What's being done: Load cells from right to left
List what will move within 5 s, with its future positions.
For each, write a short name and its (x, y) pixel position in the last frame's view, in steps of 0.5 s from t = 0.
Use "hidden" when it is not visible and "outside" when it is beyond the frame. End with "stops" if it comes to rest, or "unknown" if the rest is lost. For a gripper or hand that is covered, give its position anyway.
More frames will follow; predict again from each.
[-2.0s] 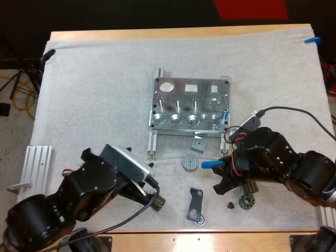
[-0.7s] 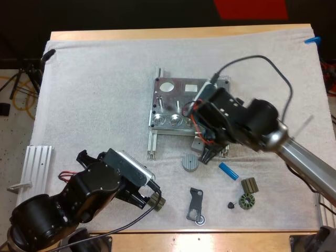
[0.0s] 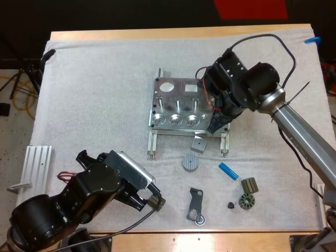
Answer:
robot's right gripper: (222, 108) (216, 108) (214, 108) (217, 109) (216, 110) (215, 111) (214, 111) (217, 98) (217, 98) (216, 100) (219, 98)

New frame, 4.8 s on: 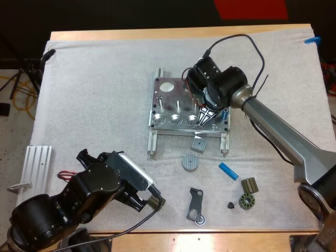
robot's left gripper: (132, 164) (132, 164) (132, 164) (132, 164) (136, 160) (144, 160) (156, 164) (179, 168) (203, 161) (220, 169) (230, 170)
robot's right gripper: (215, 99) (221, 98) (224, 93) (241, 99) (252, 112) (256, 121) (254, 146) (273, 174) (289, 187) stops

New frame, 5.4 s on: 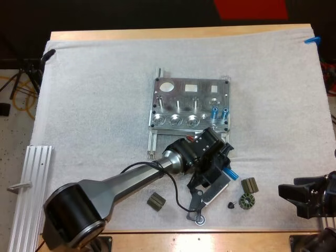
blue cylindrical battery cell: (228, 171) (228, 171) (228, 171) (228, 171) (228, 171) hidden hidden (208, 155) (201, 158) (198, 162) (200, 165)
robot's left gripper: (231, 173) (235, 171) (235, 171) (236, 171) (236, 171) (234, 171) (227, 162) (214, 158) (203, 155) (195, 161) (198, 165)
robot's right gripper: (291, 185) (291, 185) (291, 185) (291, 185) (291, 185) (291, 185) (294, 182) (295, 179) (267, 173) (245, 172) (236, 166)

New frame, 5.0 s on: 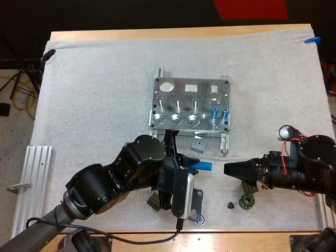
blue cylindrical battery cell: (200, 165) (202, 166) (203, 167) (205, 167) (204, 167) (206, 167) (210, 167) (214, 167) (224, 161) (224, 145) (217, 124)
robot's left gripper: (198, 165) (204, 169) (204, 169) (203, 168) (203, 167) (203, 167) (198, 170) (177, 163) (170, 170) (159, 172) (143, 169)
robot's right gripper: (236, 166) (230, 163) (221, 162) (214, 169) (214, 167) (214, 167) (214, 167) (226, 168) (238, 164) (233, 138) (220, 119)

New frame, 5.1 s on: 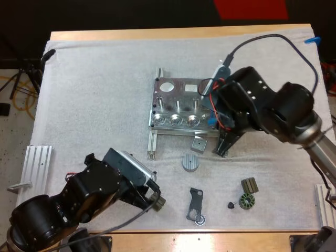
robot's left gripper: (141, 167) (137, 167) (136, 173) stops
robot's right gripper: (219, 118) (214, 113) (198, 101) (202, 106) (200, 105) (201, 109) (204, 107) (203, 109) (206, 110) (205, 108) (203, 107)

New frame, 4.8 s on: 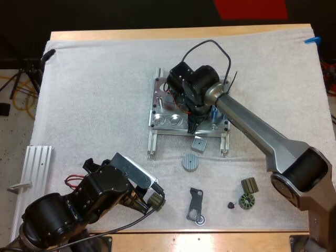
robot's right gripper: (203, 107) (203, 106) (203, 106) (203, 106) (208, 98) (207, 94) (210, 91) (211, 93) (218, 77) (210, 86) (208, 91)

